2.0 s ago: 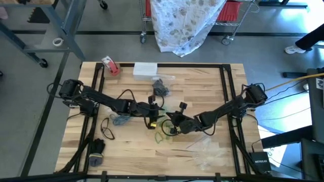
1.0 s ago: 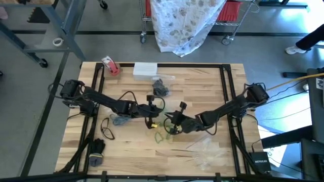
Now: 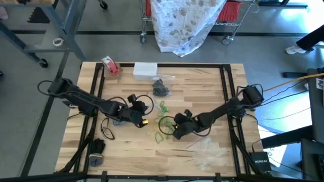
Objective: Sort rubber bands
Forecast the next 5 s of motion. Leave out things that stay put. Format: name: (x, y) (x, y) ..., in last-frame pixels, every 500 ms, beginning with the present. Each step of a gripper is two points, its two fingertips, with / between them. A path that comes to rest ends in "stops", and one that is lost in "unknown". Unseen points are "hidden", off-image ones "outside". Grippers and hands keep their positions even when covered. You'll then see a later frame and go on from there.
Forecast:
clear zip bag: (149, 109) (150, 109) (150, 110) (151, 112) (151, 113) (152, 113) (152, 114) (153, 115) (154, 115) (156, 115) (157, 116)
green rubber band: (169, 125) (169, 125) (169, 125) (169, 125) (169, 125) hidden hidden hidden hidden hidden (156, 117)
robot's left gripper: (148, 108)/(148, 108) (148, 108)/(148, 108) (148, 112)/(148, 112) (149, 113)/(149, 113) stops
robot's right gripper: (173, 125)/(175, 121) (173, 126)/(174, 123) (176, 120)/(176, 120) (174, 122)/(175, 120) (173, 124)/(175, 121) (178, 114)/(178, 113) (170, 113)/(170, 113) (156, 112)/(156, 112) (154, 113)/(155, 113) (161, 123)/(162, 118) (171, 127)/(173, 123)

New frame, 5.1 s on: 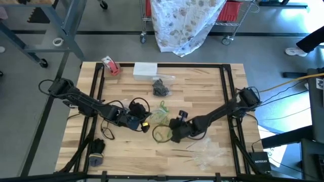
robot's right gripper: (171, 127)/(172, 123) (168, 123)/(170, 119) (168, 123)/(169, 122) (168, 123)/(168, 123) (170, 124)/(170, 124) (170, 122)/(170, 122) (171, 122)/(171, 122) (173, 117)/(173, 117) stops

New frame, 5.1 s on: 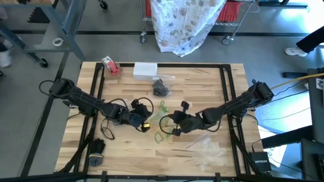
green rubber band: (171, 130) (170, 131) (170, 132) (170, 132) (170, 132) (170, 132) (167, 128) (165, 126) hidden hidden (159, 117)
robot's right gripper: (169, 115)/(169, 115) (161, 114)/(161, 114) (159, 113)/(160, 111) (164, 123)/(165, 119) (173, 130)/(174, 126) (172, 128)/(172, 127) (171, 124)/(171, 124) (162, 118)/(162, 118) (159, 111)/(159, 110) (159, 110)/(159, 110) (159, 115)/(159, 113)

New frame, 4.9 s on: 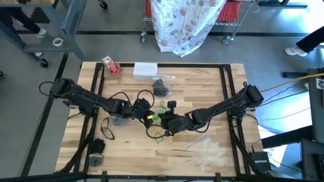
clear zip bag: (161, 113) (161, 114) (153, 105) (145, 103) (146, 104) (149, 107) (155, 111) (157, 112) (157, 112) (149, 105) (143, 101)
green rubber band: (156, 117) (157, 117) (149, 107) (140, 106) (140, 108) (143, 111) (150, 115) (153, 116) (152, 115) (144, 108) (138, 104)
green rubber band: (158, 118) (161, 115) (157, 106) (147, 102) (148, 104) (152, 108) (157, 112) (159, 113) (158, 112) (150, 104) (146, 100)
robot's left gripper: (154, 113)/(154, 113) (154, 112)/(154, 112) (147, 103)/(147, 103) (139, 101)/(139, 101) (140, 102)/(140, 102) (141, 106)/(141, 106) (149, 110)/(149, 110) (150, 112)/(150, 112) (150, 111)/(150, 111) (143, 104)/(143, 104) (137, 100)/(137, 100)
robot's right gripper: (159, 114)/(159, 114) (161, 124)/(162, 118) (172, 119)/(173, 115) (168, 111)/(169, 107) (169, 111)/(169, 107) (170, 110)/(170, 109) (160, 120)/(160, 119) (158, 115)/(158, 114) (159, 113)/(160, 111) (167, 118)/(167, 112) (167, 105)/(168, 101)

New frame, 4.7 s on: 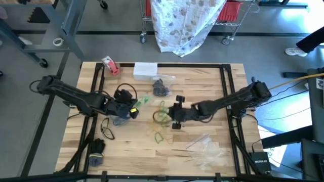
clear zip bag: (143, 101) (143, 101) (143, 101) (143, 102) (148, 107) (153, 111) (153, 112) (153, 110) (150, 108) (145, 105) (144, 105)
green rubber band: (138, 104) (138, 105) (138, 105) (138, 105) (144, 110) (149, 114) (150, 114) (148, 113) (144, 110) (140, 107) (139, 107)
green rubber band: (146, 100) (147, 101) (146, 101) (146, 101) (151, 108) (155, 114) (156, 115) (156, 111) (152, 108) (149, 106) (148, 105)
green rubber band: (163, 105) (163, 105) hidden hidden hidden (151, 112) (151, 111) (151, 110) (148, 107) (144, 104) (143, 104)
robot's left gripper: (138, 100)/(138, 100) (137, 100)/(137, 100) (137, 100)/(137, 100) (137, 100)/(137, 100) (139, 104)/(139, 104) (147, 109)/(147, 109) (148, 109)/(148, 109) (147, 109)/(147, 109) (139, 103)/(139, 103) stops
robot's right gripper: (168, 114)/(168, 109) (166, 103)/(168, 99) (161, 103)/(163, 100) (164, 104)/(164, 104) (160, 111)/(160, 111) (151, 110)/(151, 110) (151, 108)/(151, 108) (158, 113)/(159, 108) (168, 116)/(168, 110) (169, 110)/(170, 105) (168, 113)/(168, 109)

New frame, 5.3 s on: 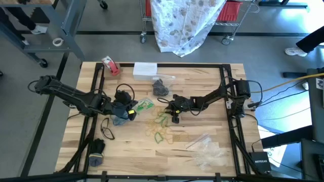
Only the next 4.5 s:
clear zip bag: (145, 105) (145, 105) (150, 106) (155, 107) (156, 107) (154, 107) (150, 106) stops
green rubber band: (140, 107) (140, 107) (146, 109) (151, 110) (152, 110) (149, 109) (146, 108) stops
green rubber band: (149, 105) (149, 105) (154, 108) (158, 109) (157, 108) (155, 108) (153, 108) stops
green rubber band: (144, 104) (144, 104) (149, 106) (153, 107) (154, 106) (152, 107) (149, 106) stops
green rubber band: (163, 113) (165, 118) (163, 116) (161, 114) (157, 111) (153, 109) (151, 108) stops
robot's left gripper: (138, 102)/(138, 102) (138, 102)/(138, 102) (142, 104)/(142, 104) (149, 105)/(149, 105) (150, 105)/(150, 105) (148, 105)/(148, 105) (145, 105)/(145, 105) (143, 103)/(143, 103) stops
robot's right gripper: (166, 113)/(166, 110) (170, 113)/(170, 113) (169, 113)/(169, 113) (164, 111)/(164, 111) (160, 108)/(160, 108) (161, 112)/(162, 106) (171, 121)/(171, 116) (170, 116)/(171, 112) (180, 127)/(180, 124) (173, 125)/(174, 120)

